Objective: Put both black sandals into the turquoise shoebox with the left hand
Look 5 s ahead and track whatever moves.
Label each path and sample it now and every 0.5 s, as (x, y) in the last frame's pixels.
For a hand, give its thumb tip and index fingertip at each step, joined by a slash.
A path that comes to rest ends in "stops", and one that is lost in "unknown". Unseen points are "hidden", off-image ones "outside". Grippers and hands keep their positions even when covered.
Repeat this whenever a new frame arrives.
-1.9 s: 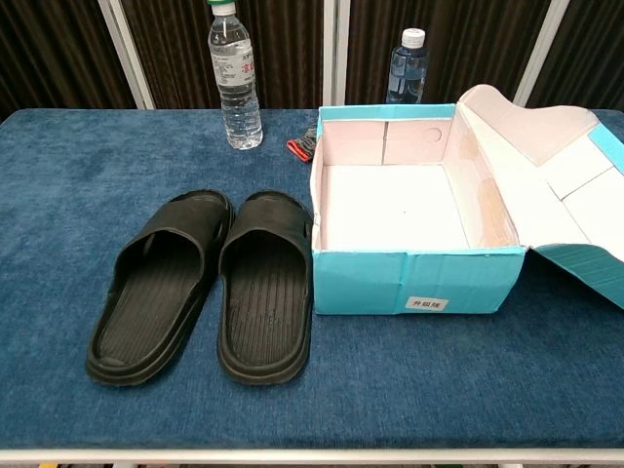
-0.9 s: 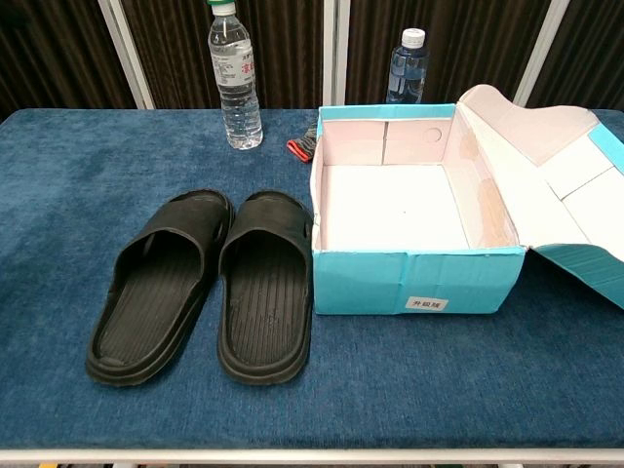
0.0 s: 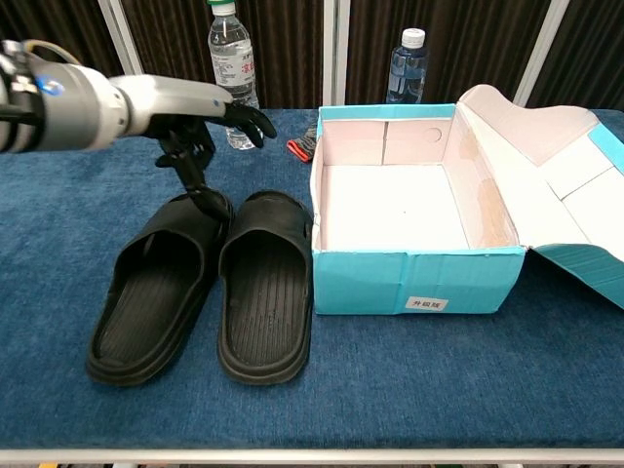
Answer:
black sandal: (265, 287) (265, 287) (264, 285) (263, 262) (253, 168) (330, 67) (434, 99) (450, 139) (457, 169) (447, 185) (434, 196)
left robot hand: (227, 217)/(274, 136) (247, 238)/(281, 162) (253, 252)/(279, 186) (250, 220)/(265, 168) (229, 124)/(239, 83) (295, 31)/(294, 4) (394, 62)/(382, 27) (410, 105)/(400, 69) (415, 145)/(408, 106) (403, 179)/(401, 133) (395, 196)/(394, 146)

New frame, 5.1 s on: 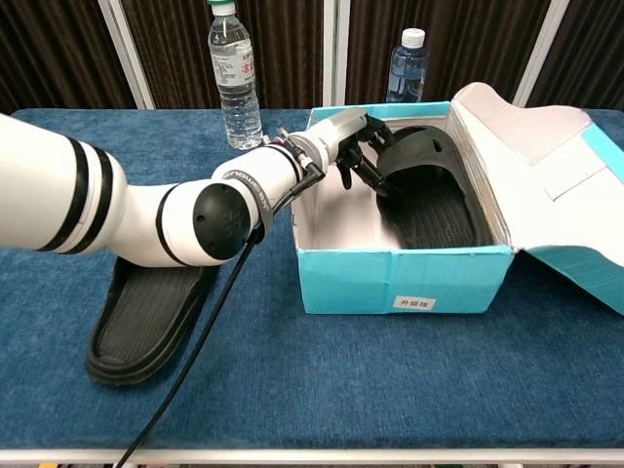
black sandal: (160, 288) (160, 288) (160, 288) (160, 288) (160, 288) (155, 282) (155, 226) (256, 95) (357, 112) (357, 144) (350, 166)
left robot hand: (395, 196)/(394, 145) (403, 176)/(405, 92) (327, 111)/(351, 6) (129, 196)/(173, 112) (142, 245)/(184, 168) (157, 251)/(189, 191) (151, 180)/(170, 135) (245, 50)/(238, 14) (341, 69)/(328, 39) (338, 107)/(329, 73) (330, 138)/(325, 96)

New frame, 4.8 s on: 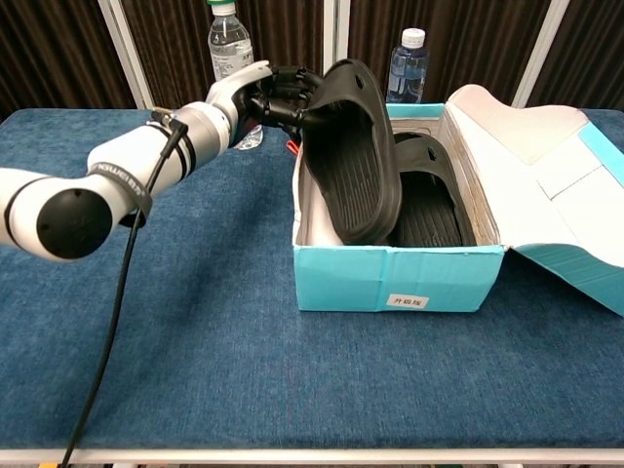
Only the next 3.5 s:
black sandal: (352, 153) (348, 185) (352, 191) (351, 187) (351, 187) (350, 188) (346, 189) (344, 188)
left robot hand: (331, 121)/(324, 82) (330, 164)/(327, 118) (336, 182)/(333, 127) (315, 167)/(329, 88) (330, 173)/(356, 109) (342, 181)/(375, 130) (295, 145)/(324, 90) outside

